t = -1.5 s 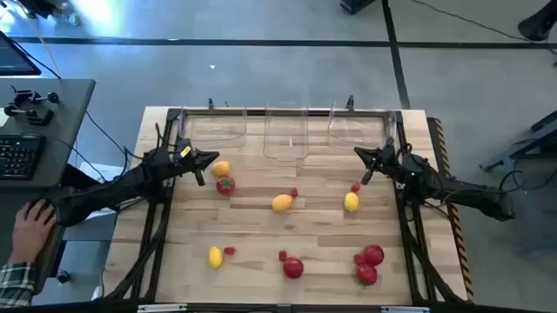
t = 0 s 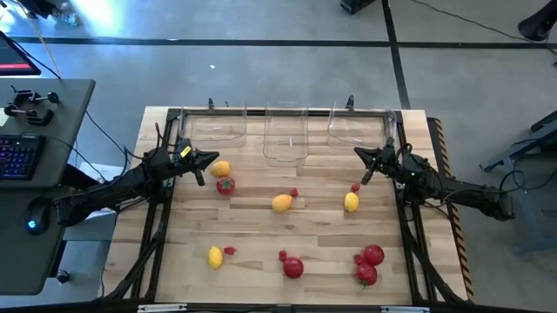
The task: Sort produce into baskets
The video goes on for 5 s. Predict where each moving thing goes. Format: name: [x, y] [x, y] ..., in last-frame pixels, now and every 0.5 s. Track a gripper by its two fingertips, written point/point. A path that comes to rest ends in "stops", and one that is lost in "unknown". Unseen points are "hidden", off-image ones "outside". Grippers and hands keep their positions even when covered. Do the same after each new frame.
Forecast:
robot's left gripper: [219, 154]/[219, 154] [219, 153]/[219, 153] [222, 161]/[222, 161] [222, 166]/[222, 166] [224, 163]/[224, 163] [236, 162]/[236, 162] [254, 173]/[254, 173] [266, 197]/[265, 200] [278, 199]/[280, 213] [279, 191]/[283, 209] [279, 191]/[282, 209]

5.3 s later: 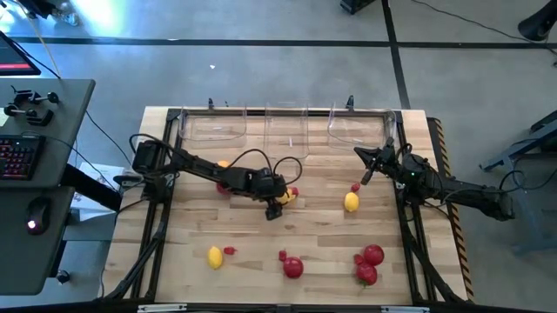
orange-yellow lemon: [286, 197] [284, 194] [243, 145] [225, 118] [228, 113] [228, 117] [223, 121] hidden hidden [219, 125] [219, 125]
robot's left gripper: [278, 188]/[283, 204] [276, 186]/[277, 198] [242, 148]/[248, 158] [211, 115]/[220, 121] [222, 112]/[231, 119] [220, 119]/[229, 125] [216, 121]/[226, 129] [213, 118]/[223, 128] [232, 122]/[237, 131] [237, 191]/[237, 195] [234, 229]/[233, 235]

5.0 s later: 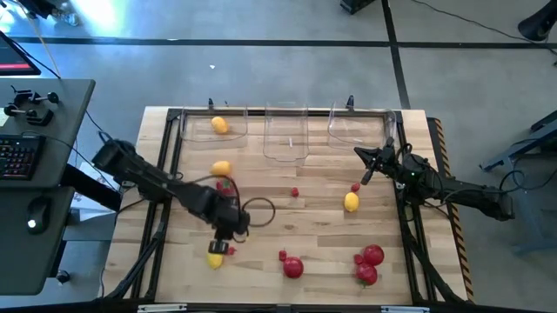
small red strawberry: [230, 250] hidden hidden hidden hidden hidden [286, 186] [311, 124] [329, 117] [336, 119] [335, 129]
robot's left gripper: [234, 229]/[233, 235] [233, 239]/[231, 255] [234, 243]/[233, 257] [232, 245]/[232, 258] [231, 244]/[230, 254] [240, 230]/[240, 235] [296, 188]/[295, 191] [316, 124]/[315, 128] [334, 113]/[334, 116] [338, 116]/[339, 119] [336, 126]/[337, 128]

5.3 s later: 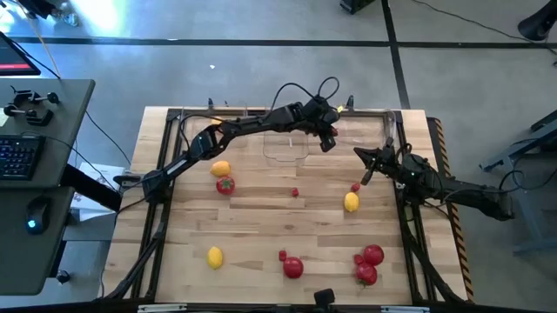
small red strawberry: [333, 132] [335, 138] [337, 139] [342, 141] stops
robot's left gripper: [334, 131]/[336, 134] [335, 136]/[337, 139] [334, 133]/[337, 141] [343, 135]/[343, 135] [356, 136]/[356, 136] [349, 139]/[349, 139] [315, 145]/[315, 145] [274, 159]/[274, 159] [264, 158]/[264, 158] stops
robot's right gripper: [354, 149]/[354, 149] [354, 149]/[354, 149] [354, 149]/[354, 149] [354, 149]/[354, 149] [354, 149]/[354, 149] [354, 149]/[354, 149] [354, 149]/[354, 149] [355, 147]/[355, 147] [351, 158]/[351, 158] [351, 196]/[351, 189] [362, 237]/[365, 227]

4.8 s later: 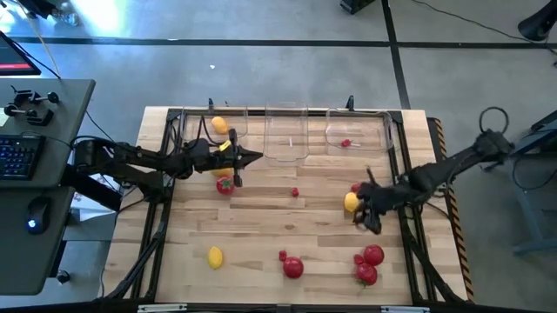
red apple: [373, 255] hidden hidden hidden hidden hidden hidden [294, 123] [292, 122] [292, 122] hidden
robot's right gripper: [354, 223]/[356, 213] [370, 253]/[375, 241] [373, 260]/[381, 244] [373, 260]/[381, 244] [376, 258]/[380, 245] [359, 232]/[364, 220] [313, 157]/[319, 146] [288, 127]/[292, 116] [291, 128]/[293, 118] [289, 128]/[293, 115] [293, 126]/[297, 112]

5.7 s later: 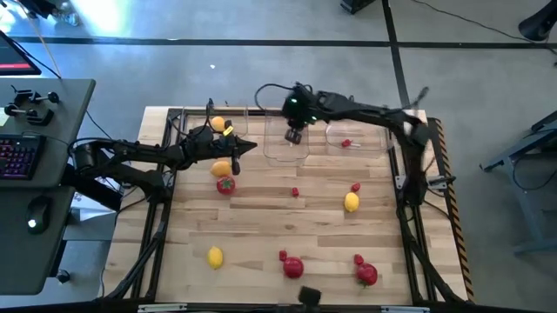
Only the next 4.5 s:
small red strawberry: [295, 192] [295, 192] [295, 192] [295, 192] [295, 191] [297, 185] [300, 171] hidden hidden hidden
robot's right gripper: [288, 124]/[288, 123] [308, 150]/[308, 150] [306, 186]/[306, 186] [291, 200]/[296, 191] [290, 196]/[298, 187] [293, 194]/[296, 190] [306, 162]/[308, 160] [344, 124]/[346, 123] [348, 129]/[350, 127] [347, 130]/[352, 127]

